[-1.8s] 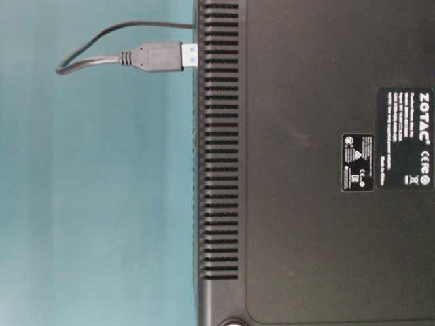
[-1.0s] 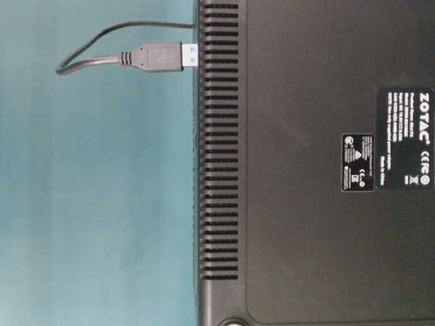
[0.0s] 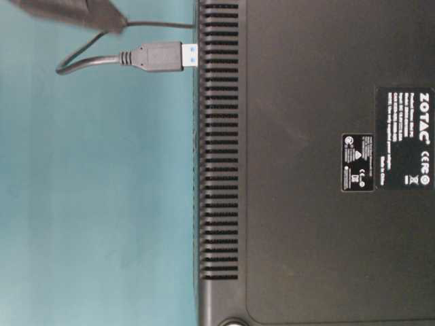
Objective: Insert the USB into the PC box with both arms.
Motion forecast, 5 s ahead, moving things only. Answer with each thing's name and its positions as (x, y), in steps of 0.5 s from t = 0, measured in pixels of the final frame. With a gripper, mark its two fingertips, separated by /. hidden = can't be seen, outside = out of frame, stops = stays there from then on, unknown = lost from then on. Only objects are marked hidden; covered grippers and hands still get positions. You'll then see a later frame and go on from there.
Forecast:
dark gray USB cable plug: (160, 56) (160, 56) (160, 56) (160, 57) (151, 66) (118, 95) (150, 139) (153, 140) (157, 142) (160, 143) (164, 143)
black robot gripper: (105, 10)/(123, 27) (115, 53)/(136, 69) (142, 58)/(154, 71) (154, 58)/(160, 67) (146, 68)/(150, 73) (109, 97)/(114, 97) (143, 141)/(145, 139) (147, 143)/(149, 141) (151, 144)/(153, 142) (155, 146)/(156, 143) (159, 146)/(160, 143)

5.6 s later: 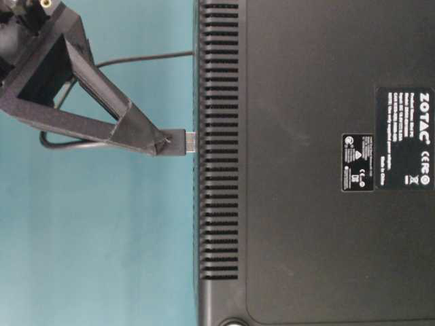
black robot gripper: (164, 145)/(165, 143) (165, 148)/(167, 145) (167, 149)/(168, 145) (164, 148)/(167, 145) (148, 144)/(156, 143) (139, 150)/(148, 147) (142, 161)/(146, 155) (144, 155)/(148, 151) (146, 150)/(150, 146) (148, 152)/(152, 148) (155, 151)/(158, 147)

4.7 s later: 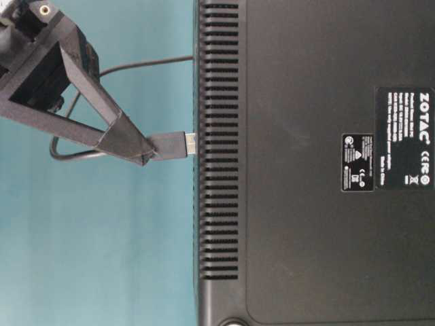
black robot gripper: (150, 156)/(154, 151) (159, 148)/(162, 144) (164, 150)/(166, 145) (168, 149)/(169, 145) (170, 149)/(171, 145) (167, 143)/(169, 138) (155, 127)/(158, 123) (131, 90)/(134, 87) (94, 34)/(107, 42) (81, 6)/(98, 19) (73, 4)/(91, 18)

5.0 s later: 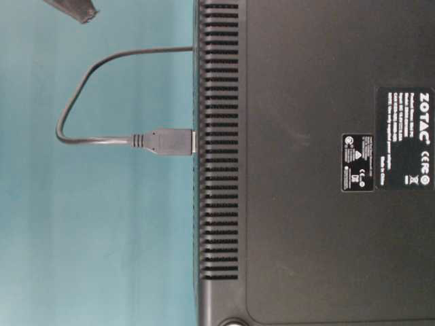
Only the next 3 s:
black robot gripper: (73, 4)/(91, 18) (80, 1)/(97, 16) (87, 0)/(103, 14) (88, 1)/(104, 16) (95, 0)/(111, 14) stops

